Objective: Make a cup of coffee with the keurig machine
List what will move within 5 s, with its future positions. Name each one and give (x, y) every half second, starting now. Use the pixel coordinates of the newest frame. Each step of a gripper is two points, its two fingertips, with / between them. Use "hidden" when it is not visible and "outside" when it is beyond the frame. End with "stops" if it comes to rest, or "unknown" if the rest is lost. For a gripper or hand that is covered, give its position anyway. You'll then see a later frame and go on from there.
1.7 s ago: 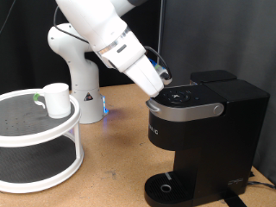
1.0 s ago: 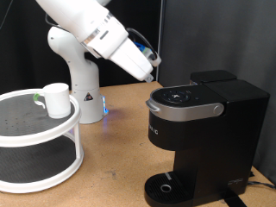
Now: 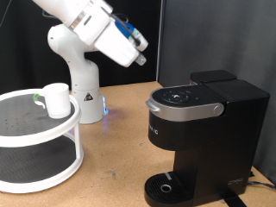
white robot gripper: (143, 62)/(141, 58) (121, 58)/(121, 54) (99, 53)/(101, 49) (92, 53)/(95, 48) (64, 51)/(66, 48) (50, 48)/(53, 44) (36, 48)/(39, 44) (29, 47)/(31, 43) (25, 47)/(28, 43) (25, 48)/(28, 44) (25, 52)/(28, 47)

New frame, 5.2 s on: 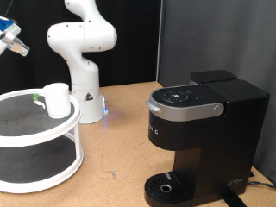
white mug with green-taped handle: (55, 100) (55, 100) (55, 100) (55, 100) (55, 100) (55, 100) (55, 100) (56, 100) (56, 99) (57, 91) (59, 76)
white robot gripper: (26, 53)/(29, 49) (28, 65)/(30, 60) (31, 76)/(33, 69) (34, 88)/(36, 78) (37, 98)/(39, 85) (40, 101)/(42, 88) (43, 103)/(45, 90) (43, 101)/(44, 94) (44, 100)/(44, 95) (44, 93)/(45, 88) (45, 78)/(46, 73)

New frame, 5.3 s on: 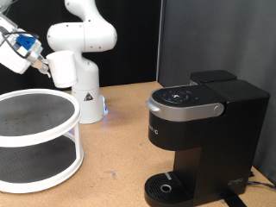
white mug with green-taped handle: (61, 69) (67, 76) (87, 84) (104, 85) (110, 99) (120, 123) (126, 140) (133, 157) (145, 163) (157, 168) (163, 172)
white robot gripper: (47, 70)/(48, 66) (53, 78)/(54, 73) (72, 84)/(74, 79) (89, 85)/(90, 81) (95, 97)/(97, 93) (105, 121)/(108, 117) (112, 138)/(114, 134) (119, 155)/(121, 151) (131, 161)/(133, 157) (143, 167)/(145, 163) (143, 171)/(147, 162)

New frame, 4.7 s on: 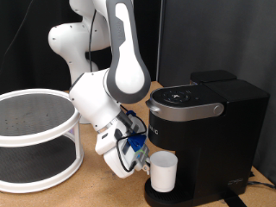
white mug with green-taped handle: (162, 171) (163, 173) (165, 176) stops
white robot gripper: (147, 169)/(150, 165) (141, 172)/(145, 160) (134, 174)/(140, 155) (123, 168)/(131, 145) (119, 158)/(127, 136) (124, 144)/(130, 122) (130, 118)/(135, 99) (132, 88)/(137, 71) (137, 66)/(139, 51) (153, 55)/(149, 46) (177, 44)/(163, 42)

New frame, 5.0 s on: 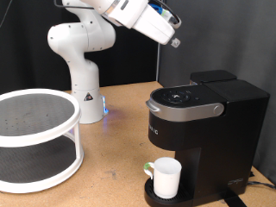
white robot gripper: (177, 44)/(163, 42) (176, 46)/(154, 45) (182, 38)/(158, 39) (191, 28)/(165, 32) (192, 34)/(163, 34) (184, 57)/(152, 53) (189, 60)/(155, 58) (196, 64)/(163, 60) (191, 71)/(167, 68) (185, 80)/(168, 78) (178, 90)/(169, 88)

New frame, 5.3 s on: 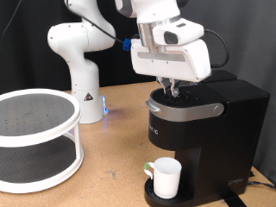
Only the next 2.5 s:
white robot gripper: (174, 96)/(169, 94) (177, 96)/(172, 95) (178, 98)/(173, 97) stops

